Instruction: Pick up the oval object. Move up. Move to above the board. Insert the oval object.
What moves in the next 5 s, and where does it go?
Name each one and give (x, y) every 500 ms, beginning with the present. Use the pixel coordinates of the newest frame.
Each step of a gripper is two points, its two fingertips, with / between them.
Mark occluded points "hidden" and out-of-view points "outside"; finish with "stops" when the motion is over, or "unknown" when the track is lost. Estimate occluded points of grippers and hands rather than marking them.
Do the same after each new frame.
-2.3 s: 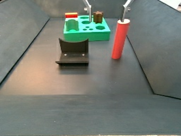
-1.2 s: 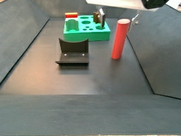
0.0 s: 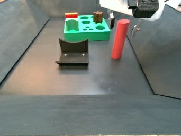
red oval peg: (120, 39) (121, 38) (121, 38) (122, 33) (127, 22) (132, 9) (134, 4) (128, 4) (114, 0) hidden hidden
gripper: (112, 29)/(130, 36) (117, 31)/(126, 34) (118, 31)/(127, 34) (118, 25)/(128, 28) (122, 14)/(132, 16) outside outside outside outside outside outside

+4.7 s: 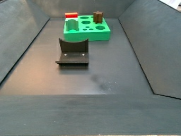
red oval peg: hidden hidden hidden hidden (102, 1) (98, 1) (94, 2) (92, 4) (92, 4) (90, 4) (87, 5)

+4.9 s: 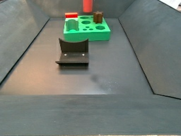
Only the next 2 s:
red oval peg: (88, 5) (84, 6) (83, 7) (84, 7) (85, 8)
gripper: outside outside outside outside (84, 0)/(84, 2)

